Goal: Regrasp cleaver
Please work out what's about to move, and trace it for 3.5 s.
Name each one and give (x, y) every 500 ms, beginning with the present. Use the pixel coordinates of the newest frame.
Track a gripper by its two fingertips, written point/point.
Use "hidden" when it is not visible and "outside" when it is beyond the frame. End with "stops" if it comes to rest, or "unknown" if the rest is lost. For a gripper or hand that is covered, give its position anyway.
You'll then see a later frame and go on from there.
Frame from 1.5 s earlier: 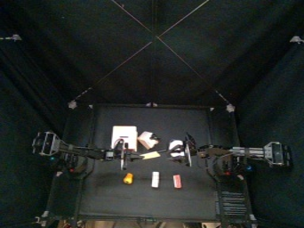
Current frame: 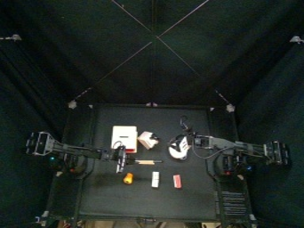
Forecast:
toy cleaver with black handle: (148, 162) (148, 162) (148, 163) (148, 163) (149, 164) (150, 163) (151, 163) (153, 166)
left gripper: (139, 161)/(139, 163) (139, 161)/(139, 163) (139, 162)/(139, 164) (140, 162)/(140, 164) (140, 162)/(140, 164) (141, 162)/(141, 164) (142, 162)/(142, 164) (144, 165)/(144, 167)
right gripper: (170, 153)/(169, 144) (167, 155)/(167, 148) (164, 163)/(164, 157) (160, 167)/(160, 163) (157, 166)/(156, 163) (157, 164)/(157, 163) (158, 164)/(158, 163) (159, 167)/(159, 166)

